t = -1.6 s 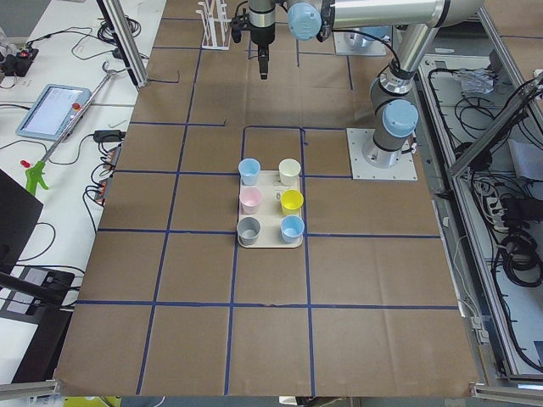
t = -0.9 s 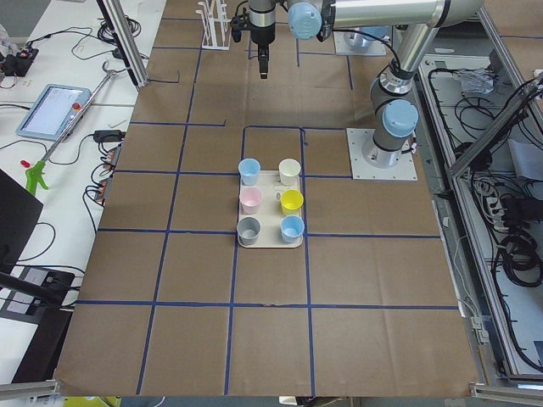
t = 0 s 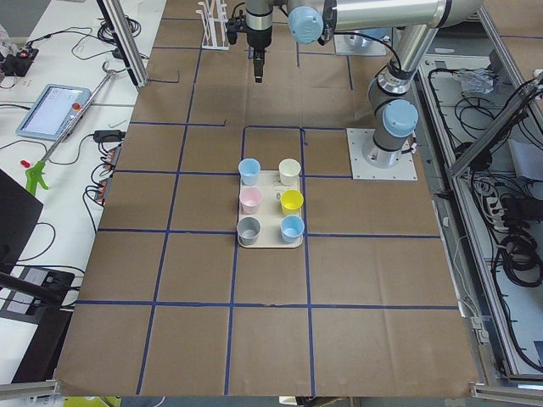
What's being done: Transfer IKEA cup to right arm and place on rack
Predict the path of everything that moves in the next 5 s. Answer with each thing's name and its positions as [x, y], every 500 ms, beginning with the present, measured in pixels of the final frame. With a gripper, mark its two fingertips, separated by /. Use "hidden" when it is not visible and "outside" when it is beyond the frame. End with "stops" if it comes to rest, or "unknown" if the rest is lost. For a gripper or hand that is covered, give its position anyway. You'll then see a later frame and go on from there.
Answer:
light blue cup: [249, 171] [249, 171] [249, 171] [249, 171] [249, 171] [249, 171] [250, 172] [251, 172] [251, 172] [251, 160] [242, 135]
robot's left gripper: [259, 83]/[259, 65] [254, 106]/[255, 87] [255, 120]/[255, 100] [251, 132]/[251, 112] [250, 150]/[250, 130] [248, 168]/[248, 149] [248, 171]/[248, 152] [252, 171]/[251, 155] [251, 164]/[251, 162] [252, 152]/[252, 151] [243, 127]/[243, 126]
robot's right gripper: outside outside outside outside outside outside outside outside outside [256, 5]/[257, 1] [254, 1]/[253, 4]

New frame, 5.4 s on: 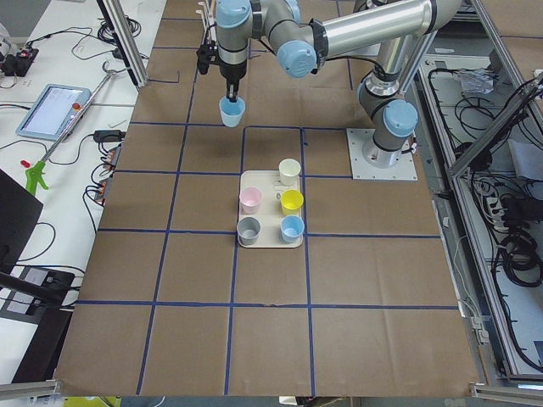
light blue cup: [232, 111] [213, 65] [217, 45] [226, 30] [233, 27] [239, 25] stops
robot's left gripper: [232, 99]/[233, 98] [215, 55]/[216, 54] [217, 28]/[218, 28] [237, 28]/[238, 28] [247, 24]/[248, 23] stops
robot's right gripper: outside/[256, 7] outside/[265, 10] outside/[269, 13] outside/[269, 15] outside/[269, 15] outside/[267, 15] outside/[264, 12] [251, 1]/[261, 20] [245, 4]/[256, 23] [241, 9]/[252, 28] [235, 11]/[248, 30]

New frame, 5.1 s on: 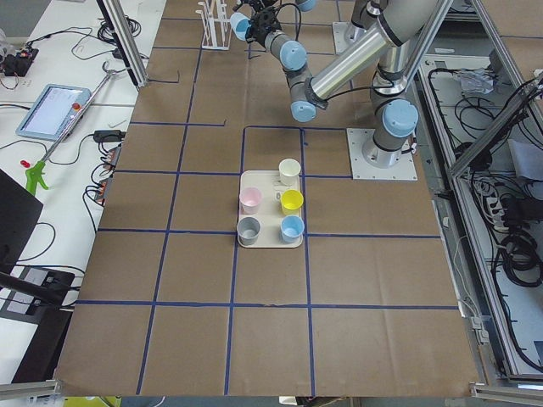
light blue cup: [240, 25] [240, 25] [240, 25] [241, 25] [242, 25] [236, 20] [226, 12] [215, 3] hidden hidden hidden
robot's left gripper: [251, 23]/[251, 22] [251, 23]/[251, 22] [251, 23]/[251, 22] [250, 23]/[251, 23] [243, 28]/[255, 19] [233, 40]/[251, 24] [216, 59]/[229, 39] [204, 67]/[211, 44] [221, 63]/[221, 41] [254, 71]/[252, 52] [276, 82]/[274, 65]
robot's right gripper: [235, 12]/[247, 31] [231, 14]/[244, 33] [231, 17]/[242, 33] [231, 19]/[240, 33] [231, 19]/[240, 33] [229, 17]/[238, 31] [217, 0]/[224, 13] outside outside outside outside

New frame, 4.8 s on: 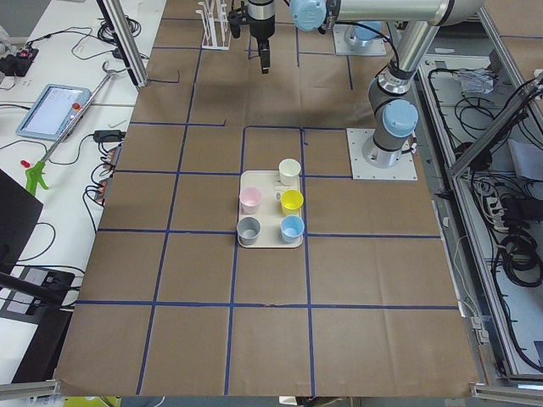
light blue cup: hidden [200, 3] [200, 6] [201, 12] [201, 18] stops
cream cup: [289, 171] [289, 171] [289, 171] [289, 171] [289, 171] [289, 171] [290, 172] [289, 173] [277, 156] [259, 132] [232, 98]
robot's left gripper: [266, 74]/[264, 56] [288, 98]/[288, 80] [299, 134]/[300, 114] [294, 152]/[295, 131] [290, 161]/[290, 141] [289, 170]/[289, 151] [291, 174]/[291, 156] [291, 168]/[291, 166] [282, 156]/[282, 155] [261, 125]/[261, 125] [234, 93]/[234, 93]
robot's right gripper: outside outside [193, 1]/outside [194, 4]/outside [195, 4]/outside [195, 2]/outside outside outside outside outside outside/[242, 2]

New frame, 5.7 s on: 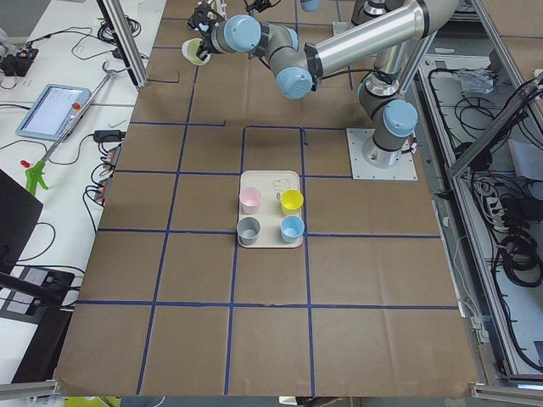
cream cup: [196, 51] [207, 40] [219, 30] [225, 25] stops
robot's left gripper: [204, 44]/[204, 44] [212, 34]/[213, 34] [231, 27]/[232, 27] [237, 23]/[238, 23] [237, 23]/[238, 23] [237, 23]/[238, 23] [237, 23]/[238, 23] [237, 23]/[238, 23] [237, 23]/[238, 23] [237, 23]/[239, 22] [232, 25]/[242, 19]
robot's right gripper: outside/[246, 10] outside/[244, 12] outside/[244, 17] [234, 1]/[244, 20] [232, 2]/[244, 22] [227, 6]/[239, 26] [221, 12]/[234, 31] [216, 14]/[230, 33] [216, 16]/[228, 33] [217, 20]/[227, 33] [218, 21]/[228, 34]

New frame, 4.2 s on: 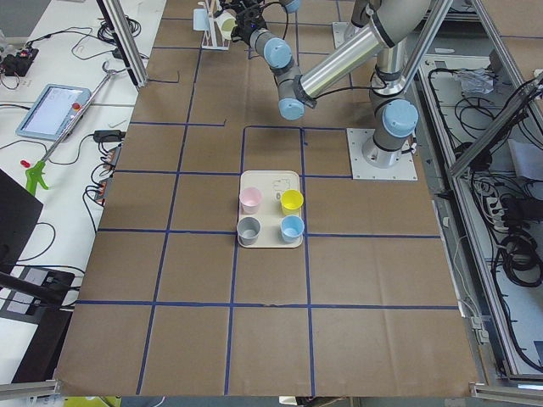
cream cup: [227, 25] [227, 25] [226, 24] [225, 23] [218, 13] hidden hidden hidden hidden hidden hidden
robot's left gripper: [237, 23]/[238, 23] [236, 23]/[239, 22] [231, 27]/[244, 18] [222, 40]/[241, 26] [209, 55]/[226, 37] [188, 55]/[199, 32] [205, 47]/[207, 24] [247, 66]/[245, 47] [265, 80]/[263, 63] [259, 80]/[257, 63] [257, 77]/[256, 60]
robot's right gripper: [216, 17]/[228, 33] [217, 20]/[227, 34] [218, 21]/[228, 34] [216, 20]/[226, 33] [205, 1]/[213, 12] outside outside outside outside outside outside

